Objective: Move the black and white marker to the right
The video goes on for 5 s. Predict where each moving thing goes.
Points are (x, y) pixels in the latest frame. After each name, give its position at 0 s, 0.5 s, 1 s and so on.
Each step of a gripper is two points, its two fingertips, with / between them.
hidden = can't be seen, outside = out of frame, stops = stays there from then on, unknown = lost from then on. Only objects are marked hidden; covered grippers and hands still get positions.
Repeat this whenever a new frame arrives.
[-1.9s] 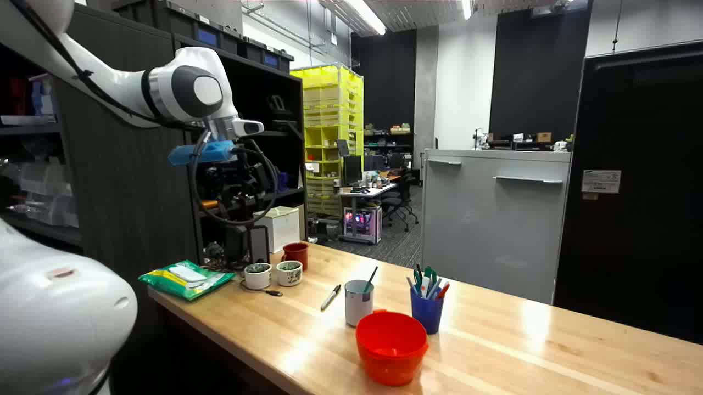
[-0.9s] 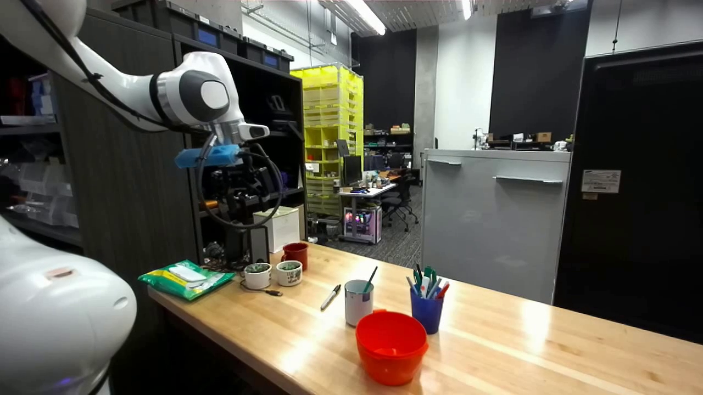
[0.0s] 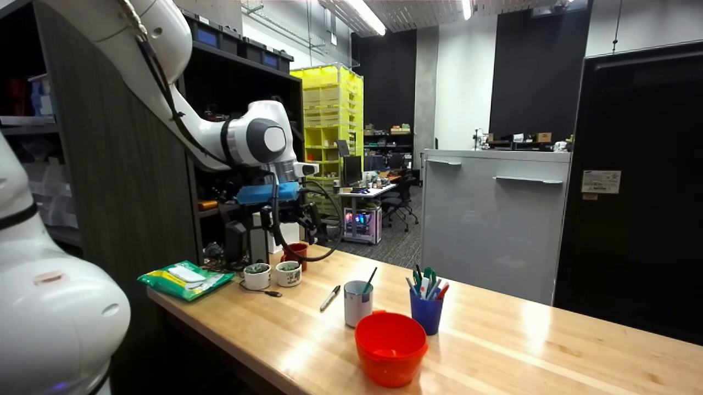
gripper: (311, 244)/(281, 245) (310, 248)/(279, 248) (315, 272)/(285, 270) (321, 279)/(292, 275) (322, 279)/(292, 275) (324, 281)/(294, 277) (332, 286)/(304, 282) (341, 292)/(313, 288) (345, 297)/(317, 293) (348, 302)/(322, 298) (345, 300)/(334, 298)

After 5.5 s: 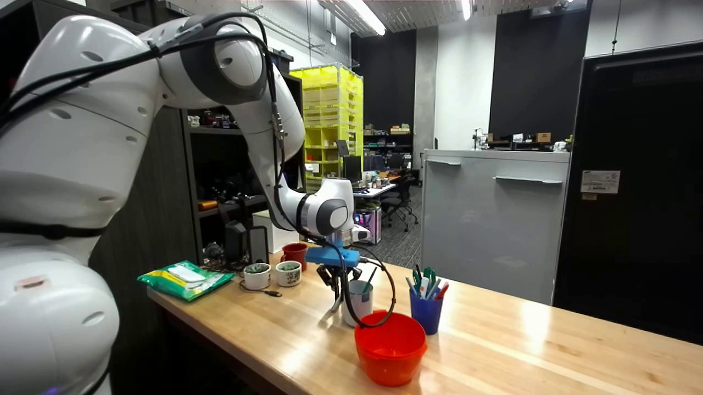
black and white marker: (339, 298) (335, 282) (331, 265) (328, 249) (331, 247) (334, 245) (352, 234) (377, 218) (393, 213) (397, 214) (401, 214)
gripper: (342, 299)/(338, 298) (335, 287)/(331, 286) (331, 263)/(327, 264) (330, 251)/(326, 251) (330, 253)/(326, 253) (333, 250)/(329, 250) (352, 235)/(348, 235) (379, 219)/(375, 220) (395, 217)/(390, 218) (404, 218)/(399, 218) (407, 217)/(402, 217)

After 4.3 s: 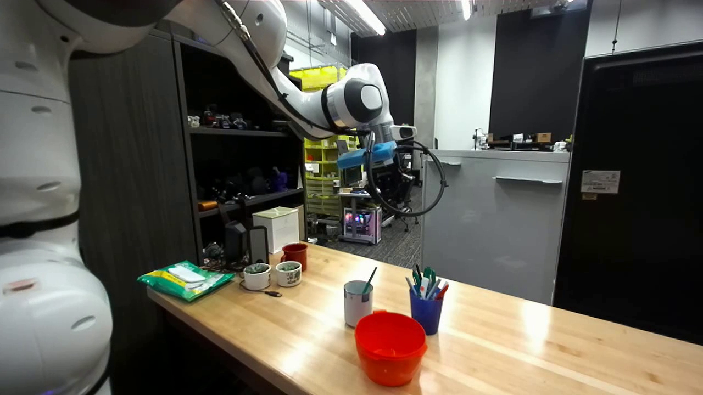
black and white marker: (395, 214) (400, 214) (405, 215) (421, 215) (448, 218) (472, 223) (477, 224) (477, 224) (479, 225) (490, 231) (507, 242)
gripper: (400, 219)/(395, 219) (407, 217)/(402, 217) (407, 217)/(402, 218) (423, 218)/(418, 218) (452, 220)/(447, 220) (481, 226)/(475, 226) (482, 227)/(476, 227) (483, 227)/(477, 227) (483, 227)/(477, 227) (501, 233)/(495, 233) (509, 246)/(503, 244)

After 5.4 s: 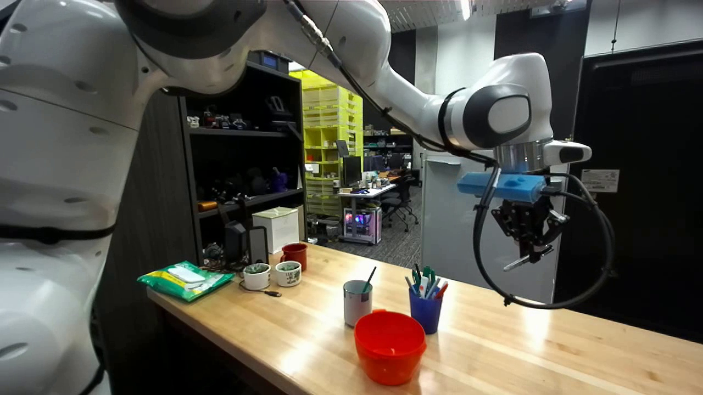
black and white marker: (528, 258) (540, 290) (542, 296) (543, 301) (544, 302) (545, 312) (549, 331) (552, 343) (554, 351) (555, 362) (556, 378)
gripper: (534, 262)/(527, 260) (545, 295)/(538, 292) (550, 306)/(543, 303) (550, 307)/(542, 304) (549, 307)/(542, 304) (550, 316)/(542, 313) (554, 335)/(547, 332) (560, 353)/(553, 349) (561, 358)/(553, 354) (560, 365)/(552, 361) (562, 384)/(555, 379)

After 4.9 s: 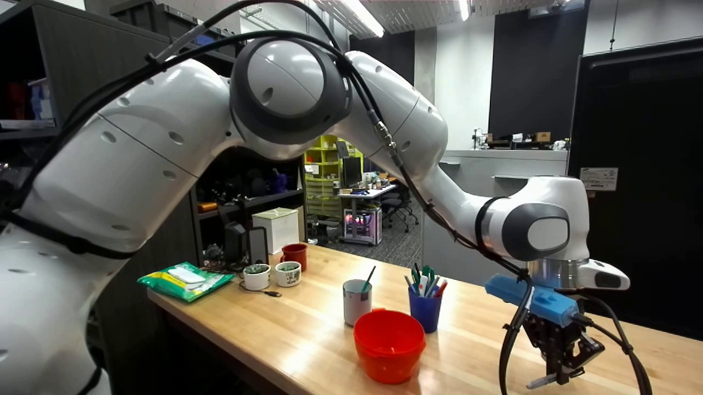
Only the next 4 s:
black and white marker: (556, 377) (558, 384) (556, 385) (557, 388) (564, 391) stops
gripper: (562, 382)/(554, 378) (565, 390)/(557, 385) (578, 392)/(547, 373) (593, 382)/(541, 354) (597, 358)/(543, 335) (592, 335)/(535, 317) (557, 326)/(502, 312) (521, 322)/(468, 309) (480, 309)/(432, 298)

